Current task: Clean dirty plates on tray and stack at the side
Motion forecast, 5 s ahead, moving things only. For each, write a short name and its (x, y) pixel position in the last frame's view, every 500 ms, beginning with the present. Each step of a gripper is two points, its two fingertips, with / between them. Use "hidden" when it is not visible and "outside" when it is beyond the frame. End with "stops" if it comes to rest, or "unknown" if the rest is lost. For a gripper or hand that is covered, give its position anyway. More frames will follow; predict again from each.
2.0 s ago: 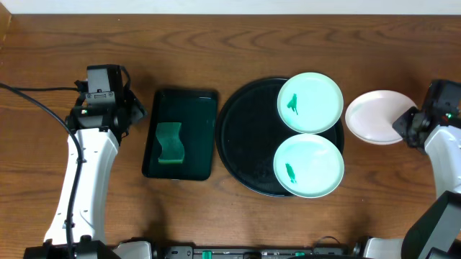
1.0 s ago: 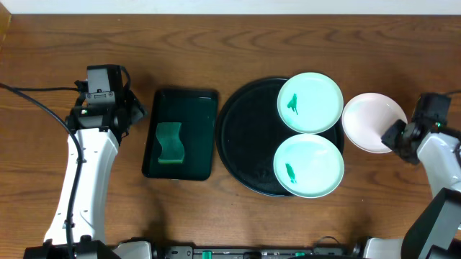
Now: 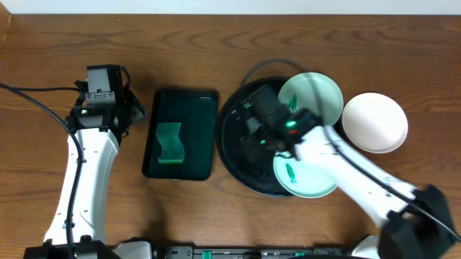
robot's right gripper: (242, 146)/(255, 138) (222, 162)/(228, 157) (222, 163)/(226, 160) (222, 166)/(227, 162) (223, 163)/(224, 162) (223, 163)/(224, 162) (223, 163)/(224, 162) (223, 163)/(223, 162) (222, 163)/(223, 163) (221, 167)/(229, 161) (287, 134)/(302, 130)

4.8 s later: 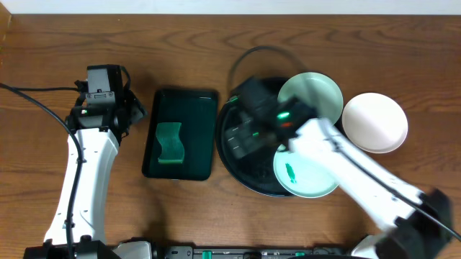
stained mint green plate: (308, 165) (308, 165) (308, 165) (306, 165) (302, 165) (301, 165) (301, 165) (301, 165) (301, 165) (301, 165) (299, 168)
robot's right gripper: (236, 140)/(268, 123) (333, 140)/(345, 140) (334, 168)/(347, 170) (337, 176)/(339, 176) (336, 176)/(336, 176) (329, 177)/(329, 177) (319, 178)/(319, 178) (310, 175)/(313, 176) (324, 164)/(337, 167) (328, 171)/(338, 173) (332, 176)/(332, 177)

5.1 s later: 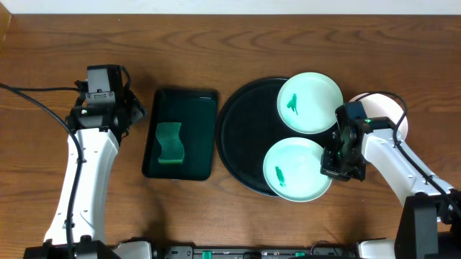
stained mint green plate: (298, 169) (274, 162) (264, 145) stops
robot's right gripper: (331, 176)/(331, 176) (303, 166)/(303, 166) (294, 152)/(294, 152) (287, 148)/(296, 151) (295, 126)/(307, 126) (286, 131)/(311, 129) (292, 130)/(307, 129) (294, 139)/(303, 138) (294, 140)/(299, 140) (294, 139)/(296, 139) (293, 141)/(293, 141)

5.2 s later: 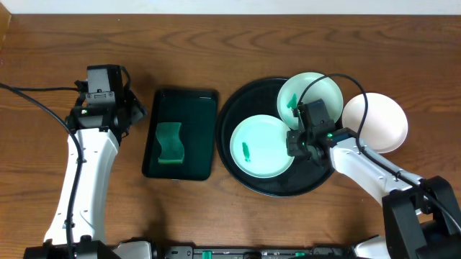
robot's left gripper: (104, 123)/(130, 106) (104, 123)/(130, 106) (104, 123)/(130, 106) (104, 123)/(130, 106) (104, 123)/(130, 106) (116, 136)/(141, 120) (130, 146)/(152, 133) (151, 138)/(174, 131) (158, 142)/(177, 136) (162, 143)/(178, 138) (162, 143)/(178, 138)
robot's right gripper: (295, 141)/(295, 141) (295, 141)/(306, 141) (291, 138)/(311, 138) (285, 139)/(317, 139) (285, 139)/(318, 139) (284, 139)/(317, 138) (288, 139)/(313, 139) stops

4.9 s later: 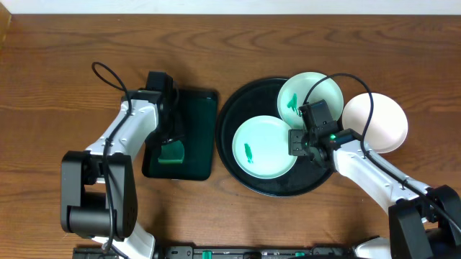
green sponge: (170, 142) (170, 142) (170, 143) (167, 129) stops
robot's left gripper: (163, 141)/(178, 136) (163, 144)/(177, 140) (169, 143)/(171, 142) (162, 123)/(164, 123) (161, 127)/(163, 126) (161, 127)/(163, 127) (161, 127)/(163, 127) (161, 127)/(163, 126) stops
robot's right gripper: (291, 140)/(311, 140) (291, 140)/(311, 140) (291, 140)/(311, 140) (290, 141)/(310, 140) (294, 141)/(305, 141) (295, 141)/(297, 141) (296, 142)/(296, 142) (300, 147)/(300, 147) (298, 146)/(302, 147) (299, 145)/(299, 145) (298, 142)/(298, 142)

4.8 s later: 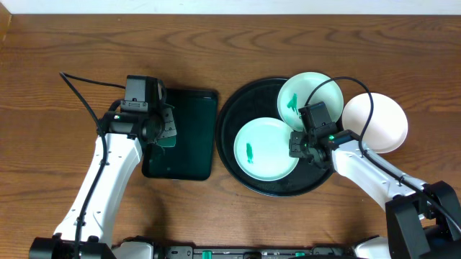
green sponge: (166, 129) (170, 128) (183, 126) (191, 118) (236, 130) (247, 136) (248, 141) (248, 143) (248, 145) (252, 144) (260, 140)
robot's left gripper: (161, 123)/(163, 123) (162, 121)/(164, 120) (179, 127)/(181, 127) (184, 108)/(186, 107) (239, 119)/(241, 119) (246, 132)/(248, 132) (245, 137)/(247, 136) (245, 138)/(247, 138) (246, 141)/(248, 141) (251, 142)/(253, 142) (266, 145)/(267, 145)

